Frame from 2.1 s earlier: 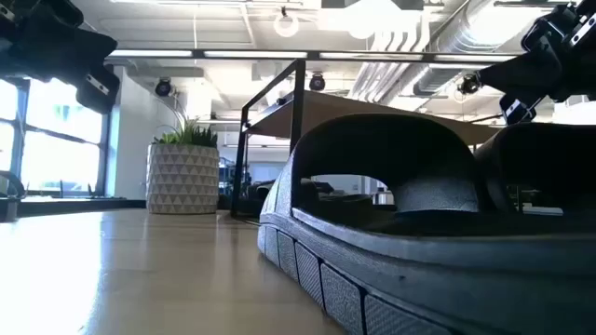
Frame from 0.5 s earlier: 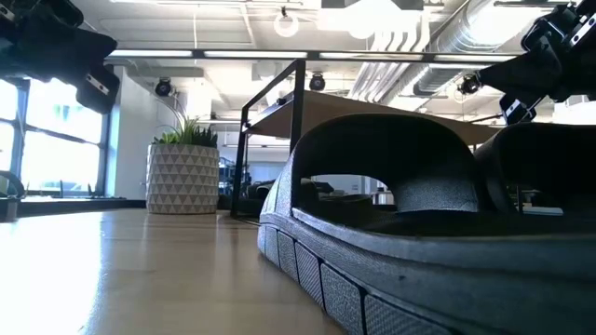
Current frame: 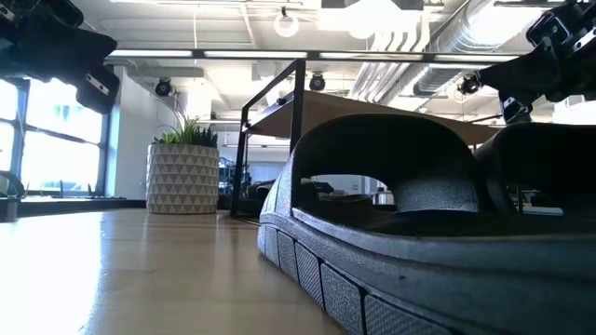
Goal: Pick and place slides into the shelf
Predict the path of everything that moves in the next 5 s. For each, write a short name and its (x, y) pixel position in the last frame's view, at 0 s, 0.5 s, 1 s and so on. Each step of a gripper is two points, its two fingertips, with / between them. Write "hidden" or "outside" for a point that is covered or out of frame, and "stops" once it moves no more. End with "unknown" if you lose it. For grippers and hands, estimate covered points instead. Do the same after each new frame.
black slide sandal: (559, 200) (559, 200) (559, 200) (559, 200) (559, 200) (559, 200) (559, 200) (559, 200) (559, 200) (557, 192) (556, 183)
robot's right gripper: (478, 77)/(478, 77) (476, 39)/(476, 39) outside outside outside outside outside outside/(573, 98) (564, 127)/(515, 103) (567, 194)/(515, 156) (528, 168)/(513, 153)

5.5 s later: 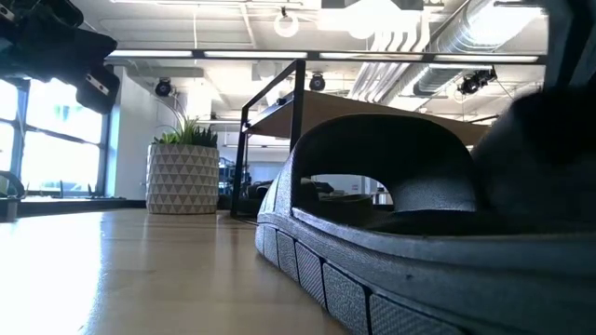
black slide sandal: (554, 175) (489, 51) hidden hidden (366, 5) (395, 31) (404, 80) (401, 83) (406, 89) (409, 91) (410, 99)
black slide sandal: (432, 233) (349, 234) stops
robot's right gripper: (559, 135)/(558, 135) outside outside outside outside (385, 19)/(385, 19) (371, 68)/(371, 68) (370, 78)/(370, 78) (370, 83)/(370, 83) (368, 92)/(368, 90) (369, 97)/(365, 89)

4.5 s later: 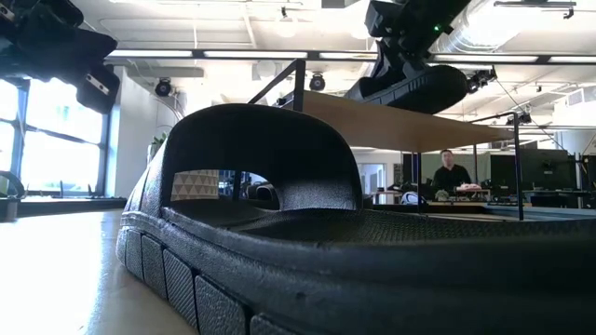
robot's left gripper: (117, 41)/(117, 41) (118, 41)/(117, 41) (118, 41)/(117, 41) (118, 41)/(117, 41) (132, 41)/(131, 41) outside outside outside outside (230, 32)/(230, 32) (237, 107)/(258, 90)
robot's right gripper: (368, 92)/(368, 90) (369, 97)/(365, 89) (373, 90)/(367, 80) (405, 68)/(397, 63) outside outside outside outside outside outside outside

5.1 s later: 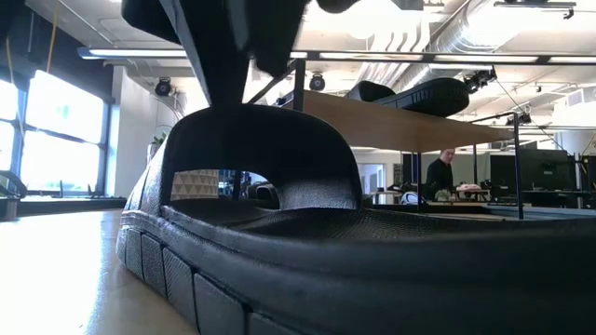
black slide sandal: (349, 234) (360, 236) (361, 237) (351, 236) (299, 224) (262, 209) (256, 203) (244, 181) hidden hidden hidden
robot's left gripper: (233, 113)/(266, 90) (202, 98)/(273, 50) (228, 132)/(266, 122) (244, 141)/(278, 137) (232, 139)/(254, 144) (180, 177)/(195, 192) (180, 181)/(192, 191) (174, 186)/(176, 188) (182, 34)/(183, 32) outside outside

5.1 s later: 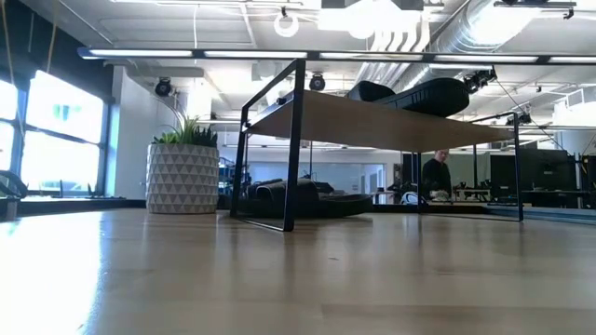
black slide sandal: hidden hidden hidden hidden (313, 33) (315, 40) (320, 51) (326, 61) (331, 71) stops
robot's left gripper: outside outside outside outside (312, 24)/(313, 24) (292, 33)/(292, 33) (298, 64)/(298, 64) (299, 81)/(300, 81) (297, 84)/(305, 86) (292, 85)/(308, 88) (295, 80)/(308, 81)
robot's right gripper: outside outside outside/(483, 2) outside/(481, 3) outside/(481, 3) outside/(481, 3) outside outside outside outside outside/(468, 5)

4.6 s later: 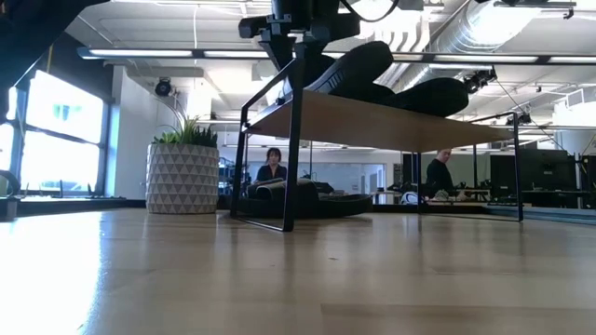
black slide sandal: (410, 99) (410, 99) (417, 99) (417, 99) (417, 99) (417, 99) (418, 97) (423, 91) (422, 96) (420, 100) (420, 102)
black slide sandal: (333, 76) (332, 74) (340, 76) (340, 76) (343, 77) (347, 78) (349, 80) (350, 86) stops
robot's left gripper: (292, 84)/(307, 86) (295, 79)/(309, 80) (305, 78)/(320, 78) (304, 68)/(332, 65) (305, 37)/(335, 23) outside outside stops
robot's right gripper: outside outside/(462, 6) (444, 27)/(433, 25) (439, 21)/(428, 20) (414, 39)/(405, 36) (389, 91)/(382, 84) (384, 98)/(382, 96) (385, 95)/(385, 95) (384, 97)/(383, 96) (386, 94)/(384, 89) (440, 71)/(435, 71)

